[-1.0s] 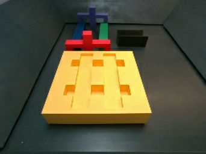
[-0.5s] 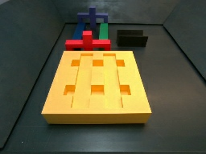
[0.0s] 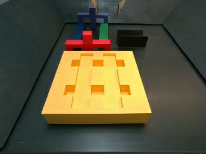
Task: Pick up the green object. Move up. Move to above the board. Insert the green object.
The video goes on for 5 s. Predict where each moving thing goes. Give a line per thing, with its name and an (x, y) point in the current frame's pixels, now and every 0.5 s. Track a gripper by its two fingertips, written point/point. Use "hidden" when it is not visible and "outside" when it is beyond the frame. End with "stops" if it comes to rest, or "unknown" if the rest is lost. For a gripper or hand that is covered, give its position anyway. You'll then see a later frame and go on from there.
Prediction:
green rectangular block: (103, 36) (103, 36) (103, 36) (101, 36) (101, 35) (100, 35) (100, 30) (101, 21) hidden hidden hidden
robot gripper: (97, 14)/(118, 15) (96, 24)/(116, 26) (95, 34)/(114, 36) (96, 36)/(106, 37) (96, 36)/(106, 37) (96, 36)/(105, 36) (96, 30)/(106, 31) (96, 21)/(107, 22) outside outside outside

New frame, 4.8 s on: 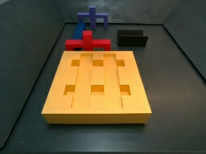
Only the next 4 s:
green rectangular block: hidden hidden hidden hidden (93, 45) (86, 60) (82, 70) (82, 76) (83, 78)
robot gripper: outside outside outside outside (82, 42)/(104, 43) (78, 58)/(98, 59) (74, 66)/(93, 67) (74, 71)/(91, 72) (75, 74)/(92, 75)

